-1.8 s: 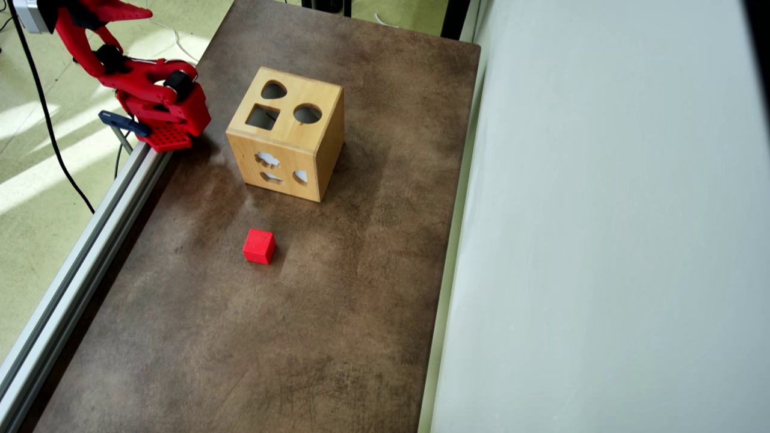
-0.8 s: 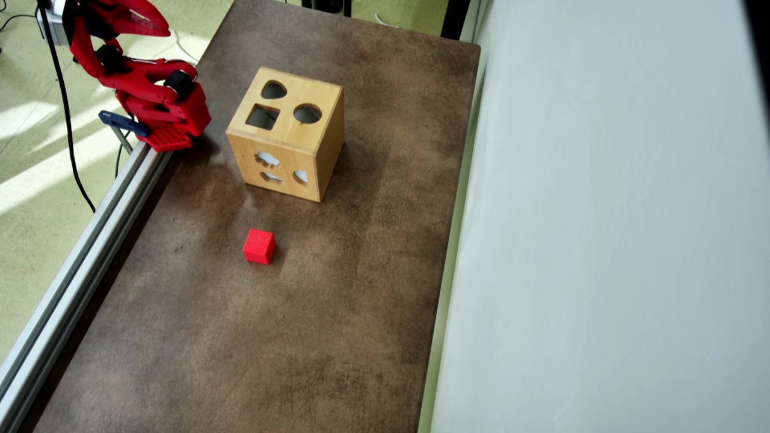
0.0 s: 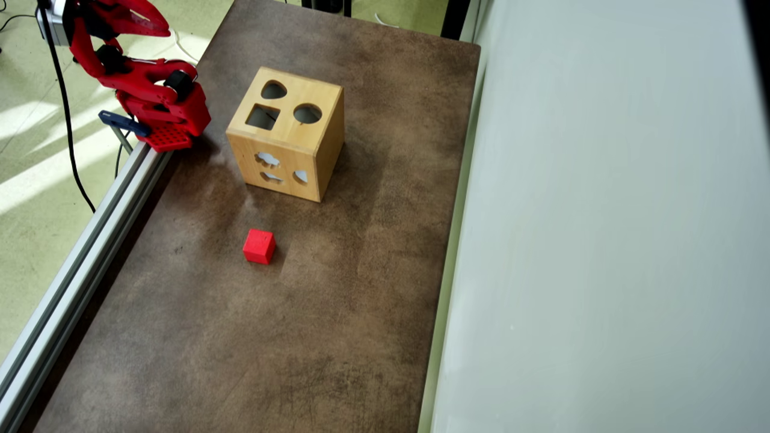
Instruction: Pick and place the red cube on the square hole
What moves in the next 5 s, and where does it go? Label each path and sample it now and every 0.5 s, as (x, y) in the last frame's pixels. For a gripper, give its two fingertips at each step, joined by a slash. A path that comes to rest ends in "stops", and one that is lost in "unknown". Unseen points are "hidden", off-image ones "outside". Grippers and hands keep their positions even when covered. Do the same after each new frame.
gripper: (177, 30)/(177, 32) (186, 36)/(186, 37) (215, 85)/(214, 85) (221, 131)/(220, 131) (242, 160)/(241, 160) (246, 165)/(245, 164) (246, 165)/(245, 164) (239, 160)/(228, 152) (235, 160)/(212, 140) (228, 162)/(205, 139) (228, 161)/(198, 136)

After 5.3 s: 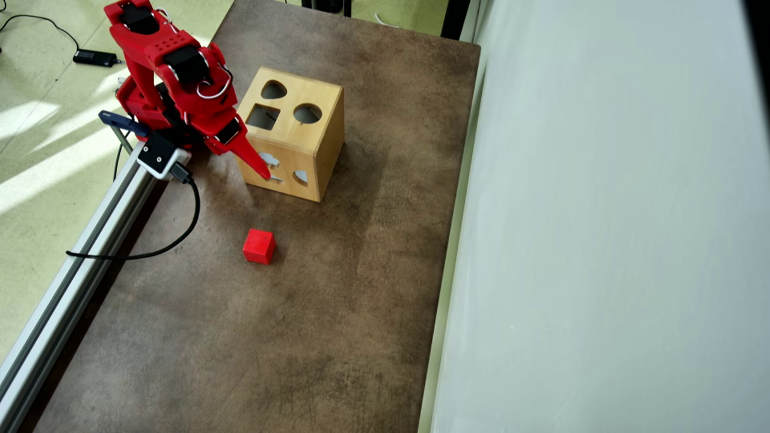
gripper: (228, 161)/(196, 134) (227, 161)/(185, 143) (215, 180)/(172, 159) (226, 211)/(186, 192) (233, 226)/(194, 207) (241, 229)/(202, 212) (244, 236)/(205, 219) (248, 238)/(209, 223) (252, 245)/(213, 230) (252, 246)/(233, 238) (252, 246)/(238, 241)

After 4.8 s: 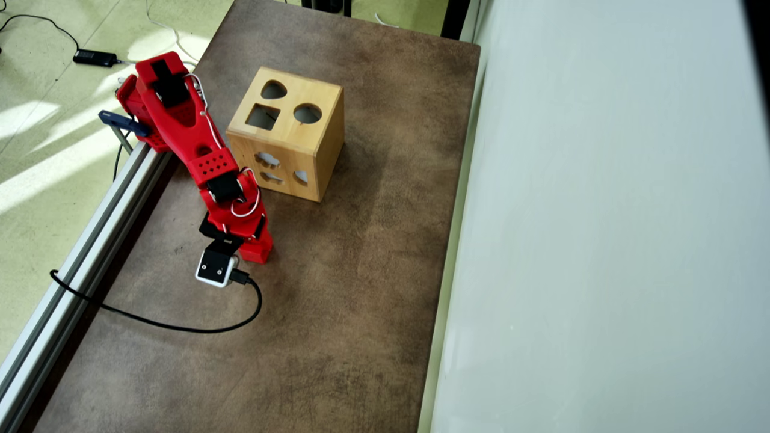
red cube: (255, 247) (248, 231) (238, 213) (220, 176) (227, 157) (254, 129) (263, 110) stops
gripper: (252, 246)/(237, 240) (250, 242)/(236, 237) (236, 213)/(221, 207) (218, 177)/(203, 170) (218, 157)/(204, 152) (252, 126)/(238, 122) (259, 105)/(245, 102) stops

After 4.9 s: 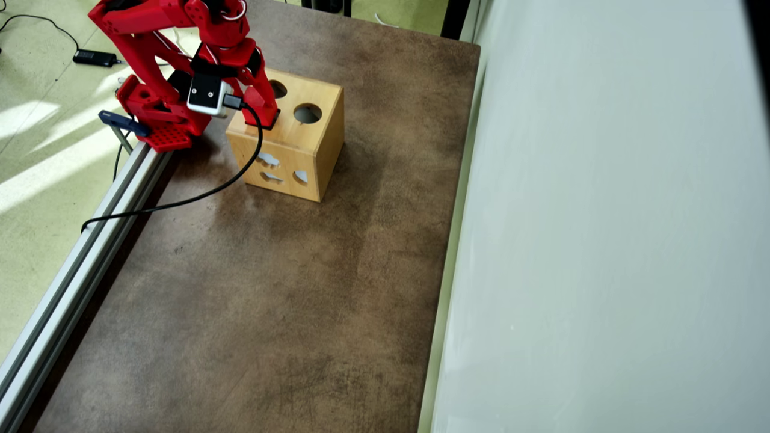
gripper: (255, 108)/(240, 104) (253, 110)/(238, 105) (251, 119)/(236, 112) (251, 119)/(236, 113) (251, 119)/(236, 113) (251, 119)/(236, 113) (251, 119)/(236, 113) (248, 115)/(218, 104) (246, 109)/(212, 98) (238, 92)/(208, 90) (219, 68)/(199, 80)

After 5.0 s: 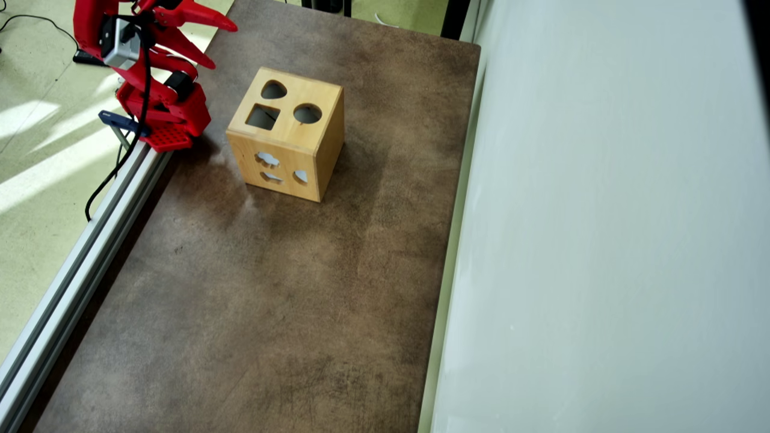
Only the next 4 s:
gripper: (219, 68)/(199, 80) (197, 48)/(190, 70) (184, 38)/(184, 66) (182, 37)/(183, 65) (186, 43)/(186, 69) stops

